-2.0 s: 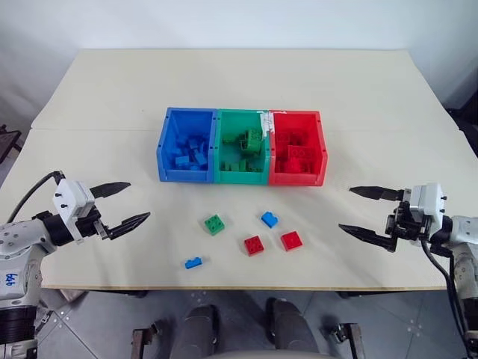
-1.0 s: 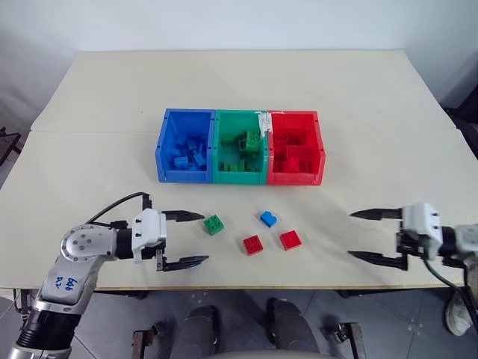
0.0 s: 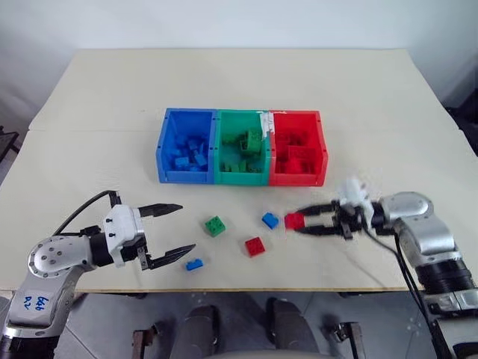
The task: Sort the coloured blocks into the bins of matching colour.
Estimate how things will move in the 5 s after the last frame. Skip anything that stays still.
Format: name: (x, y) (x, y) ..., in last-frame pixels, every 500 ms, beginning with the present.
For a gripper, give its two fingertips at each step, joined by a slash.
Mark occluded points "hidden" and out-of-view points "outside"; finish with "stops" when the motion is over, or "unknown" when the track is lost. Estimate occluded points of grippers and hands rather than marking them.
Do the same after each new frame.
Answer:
red square block: (294, 221) (298, 146) (310, 139) (304, 140) (303, 139) (301, 139) (295, 138) (297, 138) hidden (297, 138) (293, 140)
short blue block: (270, 220) (272, 222) (277, 223) (272, 221) (272, 221) (271, 219) (250, 182) (184, 135) (184, 147) stops
left gripper: (183, 207)/(196, 245) (181, 188)/(199, 222) (192, 192)/(206, 227) (205, 200)/(211, 237) (172, 208)/(185, 241) (163, 210)/(180, 243) (145, 191)/(171, 216) (122, 195)/(154, 215) (141, 195)/(169, 219) (195, 194)/(206, 229) (198, 197)/(207, 236)
right gripper: (295, 212)/(295, 230) (300, 134)/(288, 154) (331, 166)/(322, 198) (389, 209)/(374, 242) (301, 199)/(291, 230) (272, 207)/(266, 224) (249, 174)/(242, 188) (183, 128)/(178, 142) (226, 135)/(214, 170) (349, 209)/(341, 246) (335, 211)/(332, 251)

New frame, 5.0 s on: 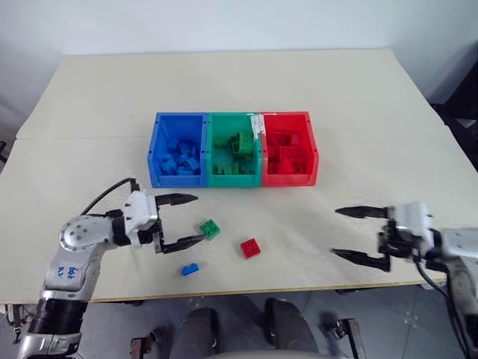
red square block: (250, 248) (253, 253) (252, 247) (291, 135) (301, 138) (300, 138) (299, 138) (301, 138) (305, 139) (308, 139) (303, 138)
green square block: (210, 230) (212, 233) (212, 233) (212, 233) (211, 234) (212, 233) (211, 233) (213, 228) (220, 217) (258, 128) (240, 155)
left gripper: (198, 197)/(207, 236) (183, 234)/(188, 276) (173, 225)/(184, 263) (181, 182)/(203, 215) (182, 181)/(204, 213) (126, 208)/(149, 236) (170, 219)/(184, 254) (192, 220)/(202, 243) (214, 214)/(222, 227) (249, 126)/(261, 139) (231, 134)/(249, 163)
right gripper: (335, 211)/(332, 251) (255, 235)/(267, 272) (252, 237)/(256, 255) (300, 129)/(288, 144) (306, 125)/(295, 159) (318, 197)/(317, 236) (324, 203)/(323, 245) (317, 203)/(316, 246) (311, 200)/(310, 245) (341, 160)/(321, 192) (344, 159)/(325, 192)

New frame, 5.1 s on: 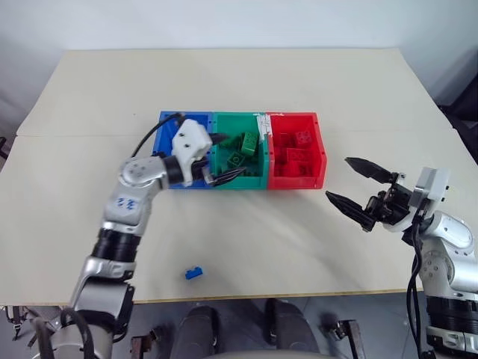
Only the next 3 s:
long narrow blue block: (193, 273) (196, 272) (194, 275) (194, 273) (195, 259) (196, 201) (190, 140)
left gripper: (228, 135)/(246, 168) (128, 206)/(146, 239) (158, 230)/(169, 268) (196, 244)/(200, 278) (203, 242)/(206, 262) (202, 196)/(205, 203) (192, 133)/(201, 141)
right gripper: (345, 159)/(326, 191) (312, 193)/(310, 234) (311, 206)/(314, 248) (313, 216)/(318, 259) (312, 219)/(318, 264) (313, 203)/(314, 247) (323, 173)/(314, 211)

